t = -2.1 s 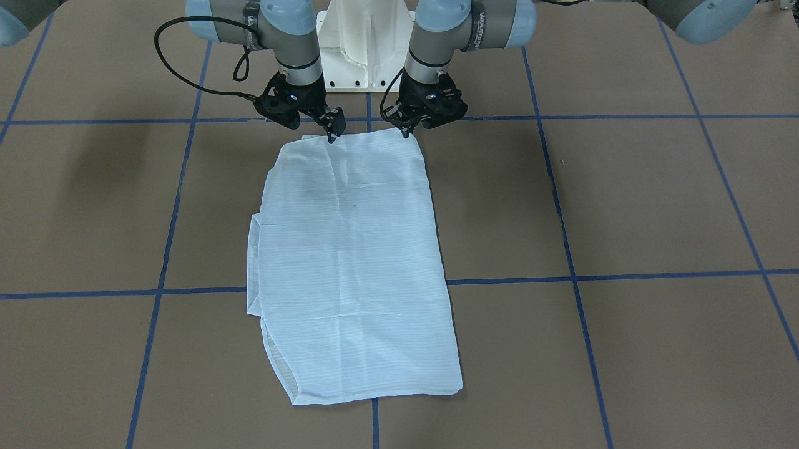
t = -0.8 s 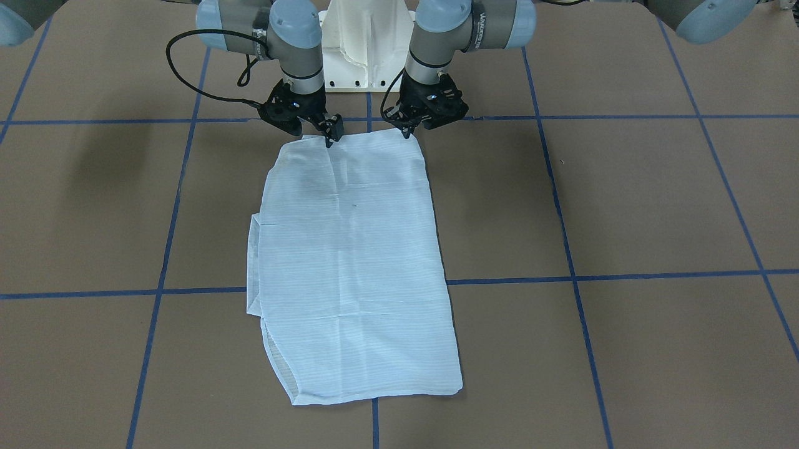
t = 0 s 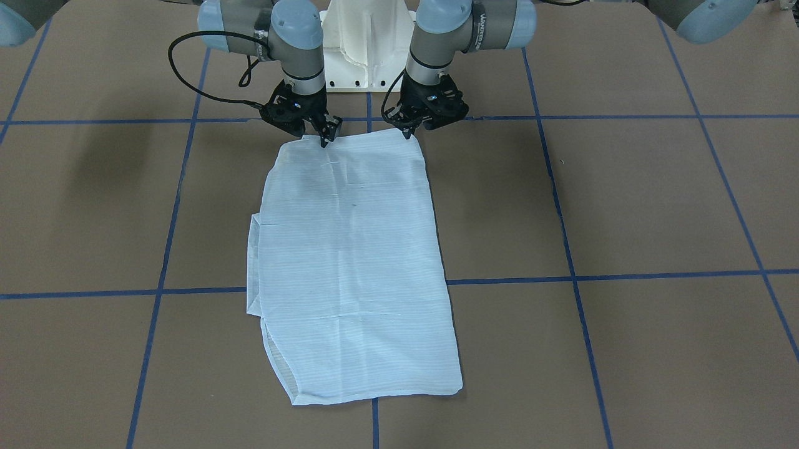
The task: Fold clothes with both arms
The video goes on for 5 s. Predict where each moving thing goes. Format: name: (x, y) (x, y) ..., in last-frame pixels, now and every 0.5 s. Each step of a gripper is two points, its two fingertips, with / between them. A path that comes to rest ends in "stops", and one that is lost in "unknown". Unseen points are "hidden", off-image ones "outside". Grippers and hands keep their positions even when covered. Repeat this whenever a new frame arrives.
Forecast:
light blue shirt: (352, 269) (352, 268) (352, 266) (353, 249) (358, 192) (359, 194) (360, 198) (362, 210) (362, 218) stops
robot's left gripper: (407, 137)/(407, 137) (408, 138)/(408, 138) (408, 138)/(408, 138) (412, 115)/(412, 115) (417, 54)/(417, 54) (425, 55)/(425, 55) (429, 135)/(429, 135) (435, 201)/(435, 201) (436, 237)/(436, 237) (435, 248)/(435, 248) (450, 250)/(431, 257)
robot's right gripper: (324, 145)/(302, 134) (319, 141)/(315, 139) (321, 139)/(320, 139) (323, 118)/(323, 118) (327, 54)/(327, 54) (326, 72)/(326, 72) (314, 136)/(314, 136) (320, 199)/(320, 199) (324, 234)/(323, 234) (329, 252)/(326, 251) (337, 262)/(306, 259)

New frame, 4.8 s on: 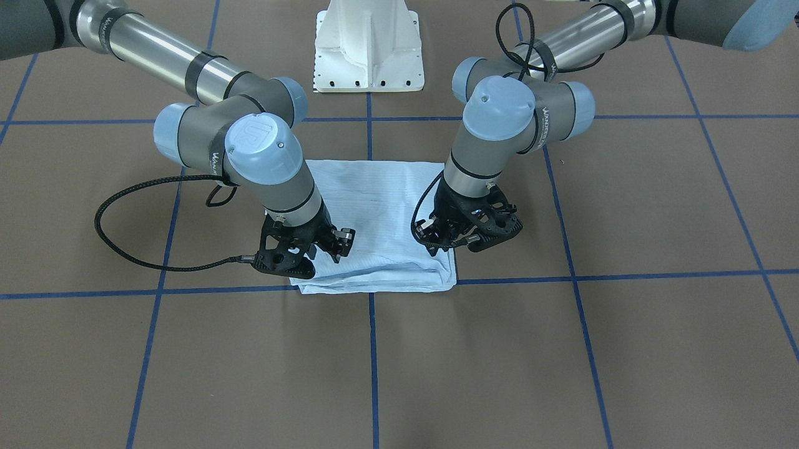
robot's left gripper: (439, 250)/(434, 252) (493, 252)/(452, 262) (609, 229)/(561, 230) (773, 195)/(716, 191) outside/(791, 163) outside/(794, 172) outside/(795, 161) outside outside stops
robot's right gripper: (337, 259)/(314, 256) (310, 281)/(261, 280) (132, 306)/(74, 317) outside outside outside outside outside outside outside outside

